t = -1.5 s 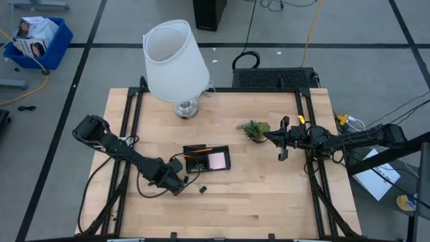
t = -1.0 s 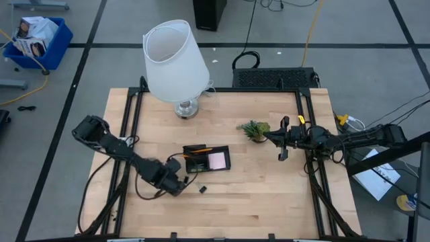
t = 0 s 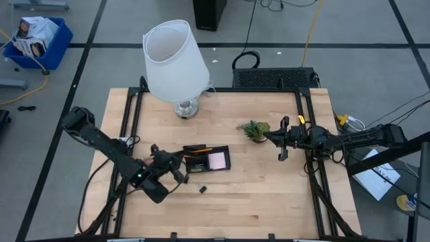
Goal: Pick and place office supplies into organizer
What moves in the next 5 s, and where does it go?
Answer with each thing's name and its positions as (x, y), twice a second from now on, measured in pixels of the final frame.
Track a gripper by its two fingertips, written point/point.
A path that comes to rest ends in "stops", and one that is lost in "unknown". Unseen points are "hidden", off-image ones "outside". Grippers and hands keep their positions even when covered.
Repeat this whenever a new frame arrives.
robot's left gripper: (184, 151)/(185, 152) (188, 131)/(189, 132) (198, 133)/(200, 134) (196, 143)/(198, 145) (193, 160)/(196, 163) (195, 178)/(198, 188) (202, 179)/(199, 190) (207, 178)/(200, 192) (209, 184)/(201, 195) (208, 184)/(202, 194) (208, 183)/(205, 189)

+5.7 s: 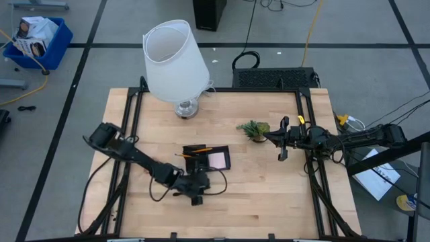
robot's left gripper: (209, 180)/(210, 187) (205, 179)/(207, 185) (208, 180)/(209, 191) (218, 180)/(214, 196) (224, 185)/(219, 199) (226, 185)/(222, 198) (223, 186)/(220, 198) (222, 186)/(221, 193) (220, 187)/(220, 194) (219, 189)/(217, 198) (220, 185)/(217, 199)

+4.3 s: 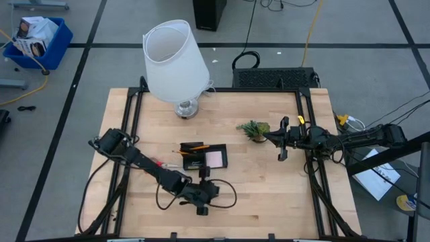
robot's left gripper: (218, 190)/(218, 195) (220, 185)/(216, 200) (220, 185)/(217, 198) (219, 186)/(218, 193) (218, 185)/(217, 193) (218, 186)/(217, 194) (219, 183)/(217, 196) (219, 185)/(218, 191) (217, 186)/(217, 192) (212, 183)/(213, 190) (208, 179)/(210, 185)

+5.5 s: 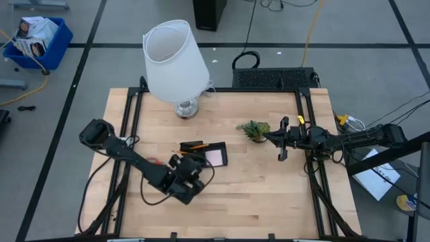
robot's left gripper: (197, 164)/(201, 169) (194, 159)/(199, 162) (193, 159)/(201, 165) (204, 183)/(205, 194) (208, 202)/(204, 213) (207, 207)/(202, 217) (194, 188)/(192, 199) (183, 179)/(182, 190) (185, 174)/(183, 184) (188, 174)/(186, 184) (189, 177)/(187, 186)

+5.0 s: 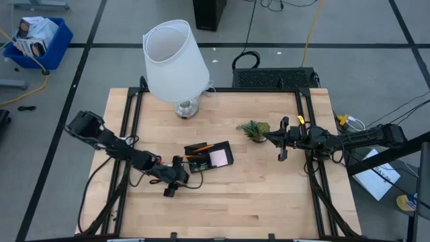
black binder clip: (186, 179) (186, 179) (186, 179) (186, 179) (186, 179) (186, 181) (189, 181) (194, 177) (205, 186) (207, 189) hidden
robot's left gripper: (189, 177)/(187, 186) (190, 177)/(188, 185) (189, 177)/(188, 184) (189, 177)/(188, 184) (189, 177)/(188, 184) (190, 178)/(190, 185) (193, 180)/(192, 187) (198, 173)/(198, 181) (200, 167)/(201, 171) (207, 182)/(208, 194) (208, 185)/(211, 196)

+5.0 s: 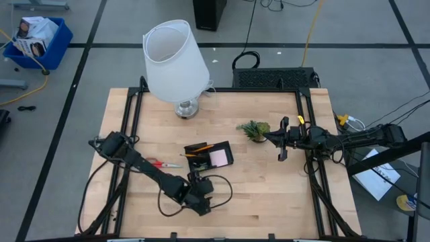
robot's left gripper: (208, 185)/(211, 196) (208, 186)/(210, 196) (208, 184)/(212, 197) (207, 182)/(211, 194) (206, 183)/(210, 191) (206, 183)/(209, 190) (207, 172)/(211, 178) (204, 162)/(210, 167) (204, 162)/(210, 167) (207, 170)/(212, 177) (206, 180)/(211, 187)

